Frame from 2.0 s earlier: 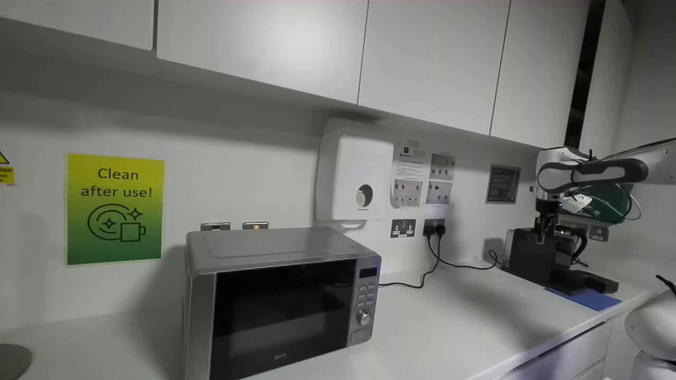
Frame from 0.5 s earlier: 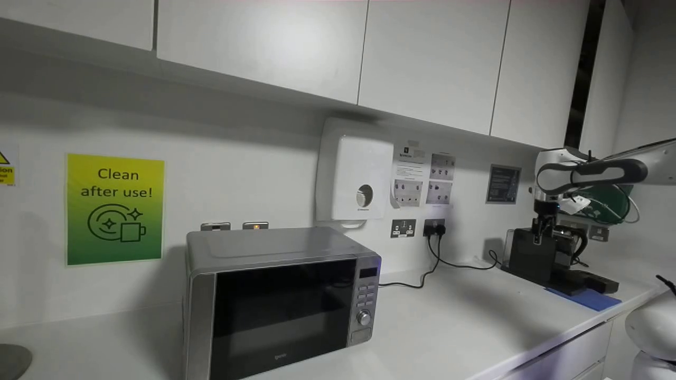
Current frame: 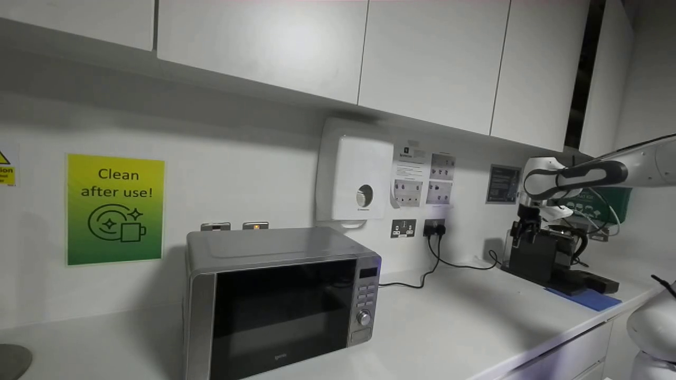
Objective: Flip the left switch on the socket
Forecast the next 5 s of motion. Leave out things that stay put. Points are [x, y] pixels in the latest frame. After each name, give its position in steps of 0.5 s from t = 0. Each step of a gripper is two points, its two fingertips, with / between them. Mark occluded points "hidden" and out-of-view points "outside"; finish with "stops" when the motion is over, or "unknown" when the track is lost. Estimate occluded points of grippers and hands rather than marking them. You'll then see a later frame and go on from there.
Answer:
gripper: [529, 242]/[516, 247] [506, 245]/[491, 248] [491, 240]/[478, 243] [480, 236]/[475, 237] [479, 237]/[475, 238] [479, 237]/[475, 238] [479, 237]/[475, 238] [472, 238]/[472, 238] [458, 237]/[458, 237] [444, 231]/[444, 231] [440, 227]/[439, 227]

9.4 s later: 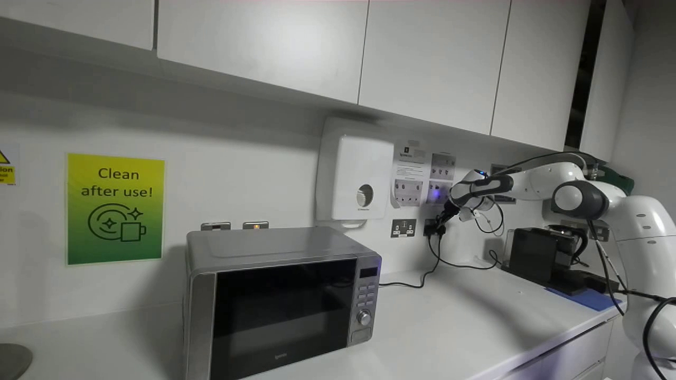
gripper: [436, 228]/[436, 228] [439, 227]/[439, 227] [452, 225]/[451, 225] [450, 228]/[450, 228] [443, 227]/[443, 227] [439, 226]/[439, 226] stops

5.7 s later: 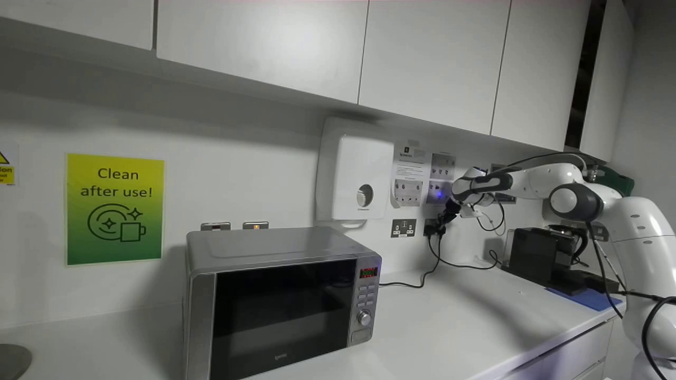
gripper: [438, 229]/[438, 229] [450, 232]/[450, 232] [464, 241]/[464, 241] [479, 244]/[479, 244] [499, 245]/[499, 245] [510, 241]/[510, 241] [521, 235]/[520, 235] [531, 239]/[531, 239] [541, 243]/[541, 243] stops

